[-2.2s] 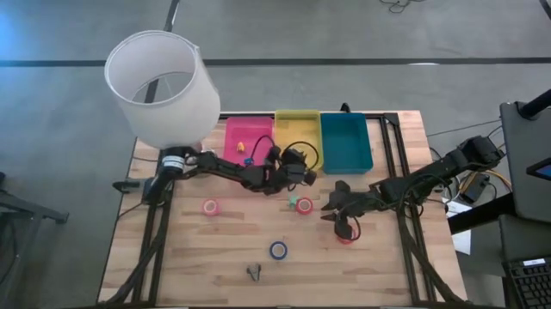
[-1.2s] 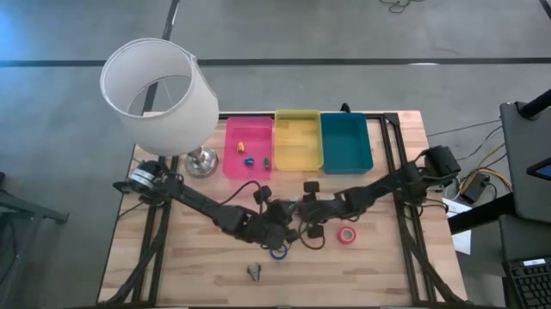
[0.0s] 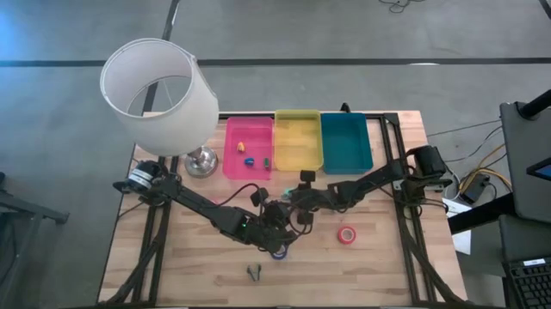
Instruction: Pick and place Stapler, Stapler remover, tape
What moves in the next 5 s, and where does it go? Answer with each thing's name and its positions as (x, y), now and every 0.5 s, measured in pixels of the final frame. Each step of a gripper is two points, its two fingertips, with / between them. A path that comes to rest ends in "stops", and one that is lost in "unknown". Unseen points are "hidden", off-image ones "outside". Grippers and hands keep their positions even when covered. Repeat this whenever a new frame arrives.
mint green staple remover: (288, 193) (288, 193) (287, 193) (287, 193) hidden hidden hidden (288, 163) hidden (291, 151) (289, 156)
robot's left gripper: (292, 203)/(294, 206) (292, 203)/(294, 206) (292, 205)/(294, 208) (287, 222)/(288, 225) (266, 228)/(267, 230) (266, 227)/(267, 229) (262, 226)/(263, 228) stops
robot's right gripper: (289, 197)/(290, 192) (290, 193)/(290, 193) (295, 194)/(295, 194) (289, 196)/(288, 192) (290, 196)/(289, 187) (283, 198)/(282, 189) (287, 197)/(287, 196) (288, 181)/(288, 179) (296, 147)/(296, 145) (290, 151)/(291, 148) (290, 160)/(292, 155)

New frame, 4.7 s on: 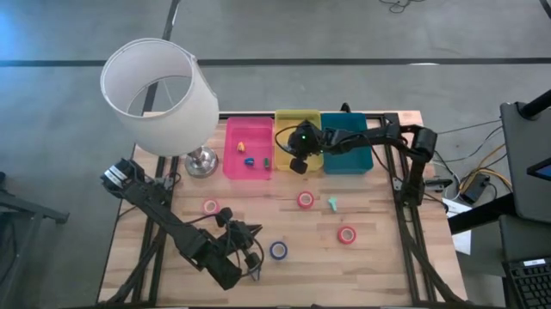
robot's left gripper: (260, 225)/(261, 226) (260, 225)/(261, 226) (260, 225)/(261, 226) (261, 224)/(262, 225) (264, 213)/(265, 215) (265, 207)/(266, 208) stops
robot's right gripper: (290, 152)/(291, 150) (289, 162)/(291, 156) (302, 167)/(304, 161) (326, 186)/(329, 181) (341, 208)/(345, 203) (332, 209)/(336, 205) (332, 207)/(336, 203) (333, 209)/(337, 204) (334, 207)/(334, 206) (315, 197)/(315, 196) (309, 162)/(310, 161)

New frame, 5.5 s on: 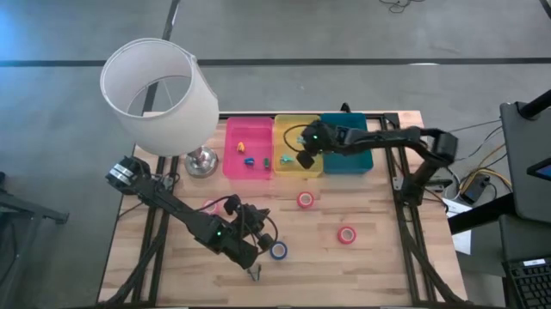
robot's left gripper: (268, 209)/(269, 210) (268, 209)/(269, 210) (267, 208)/(268, 210) (269, 219)/(270, 221) (262, 255)/(263, 257) (254, 272)/(253, 273) (251, 275)/(251, 277) (257, 266)/(255, 271) (259, 274)/(255, 281) (256, 273)/(252, 279) (254, 268)/(250, 273)
robot's right gripper: (304, 146)/(305, 144) (301, 149)/(303, 147) (299, 149)/(302, 145) (292, 156)/(295, 151) (301, 179)/(303, 172) (316, 200)/(318, 193) (322, 203)/(324, 196) (324, 209)/(326, 202) stops

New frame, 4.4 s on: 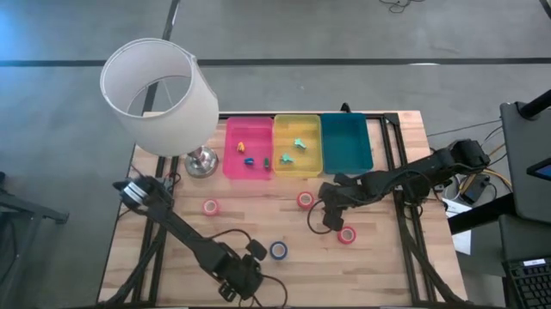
robot's left gripper: (256, 272)/(251, 278) (255, 268)/(251, 274) (251, 265)/(248, 268) (267, 238)/(266, 241) (298, 182)/(299, 185) (300, 156)/(302, 159) (295, 154)/(299, 159) (301, 163)/(307, 170) (303, 189)/(306, 197) (293, 214)/(296, 223) (270, 222)/(271, 231)
robot's right gripper: (323, 209)/(325, 202) (323, 209)/(325, 202) (323, 209)/(325, 202) (323, 209)/(324, 203) (329, 219)/(330, 213) (329, 222)/(329, 214) (329, 221)/(329, 214) (327, 222)/(327, 215) (312, 221)/(310, 214) (306, 216)/(305, 209) (305, 207)/(305, 200)

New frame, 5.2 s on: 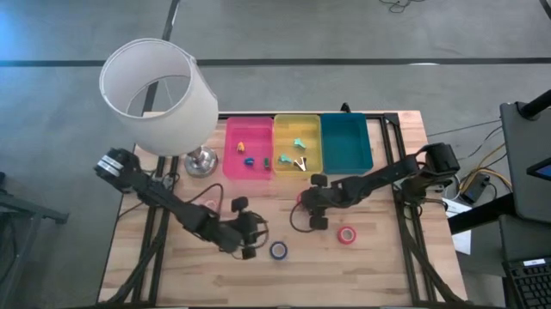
red tape roll: (305, 200) (313, 187) (321, 174) (334, 152) hidden (329, 136) stops
robot's left gripper: (267, 221)/(269, 229) (260, 218)/(262, 225) (260, 218)/(262, 225) (260, 217)/(262, 224) (259, 215)/(262, 221) (259, 215)/(262, 221) (259, 215)/(262, 221) (264, 217)/(266, 224) (243, 217)/(246, 223) (220, 207)/(227, 215) (209, 204)/(218, 210)
robot's right gripper: (305, 208)/(306, 201) (306, 207)/(306, 203) (316, 202)/(316, 200) (329, 156)/(331, 154) (332, 139)/(334, 138) (326, 141)/(332, 137) (330, 139)/(337, 134) (320, 153)/(324, 147) (318, 181)/(321, 173) (318, 191)/(320, 182) (320, 194)/(322, 185)

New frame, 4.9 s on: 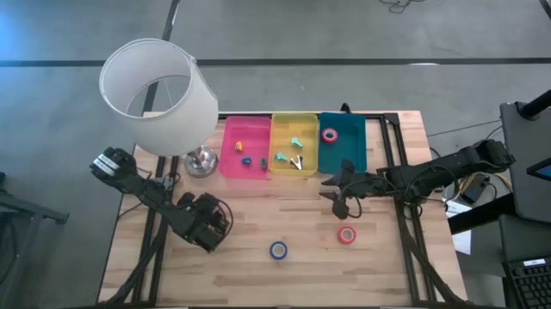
pink tape roll: hidden (214, 209) (245, 229) (266, 241) (271, 242) (274, 245) (275, 250) stops
robot's left gripper: (210, 204)/(218, 210) (214, 206)/(220, 211) (252, 223)/(254, 226) (270, 246)/(269, 250) (276, 248)/(275, 252) (276, 252)/(275, 256) (275, 256)/(274, 260) stops
robot's right gripper: (320, 194)/(322, 185) (320, 194)/(322, 185) (319, 195)/(321, 186) (317, 219)/(314, 207) (304, 236)/(300, 225) (286, 245)/(281, 235) (280, 252)/(274, 241) (280, 253)/(276, 246) (280, 256)/(275, 245) (282, 261)/(275, 249) (282, 260)/(275, 249)

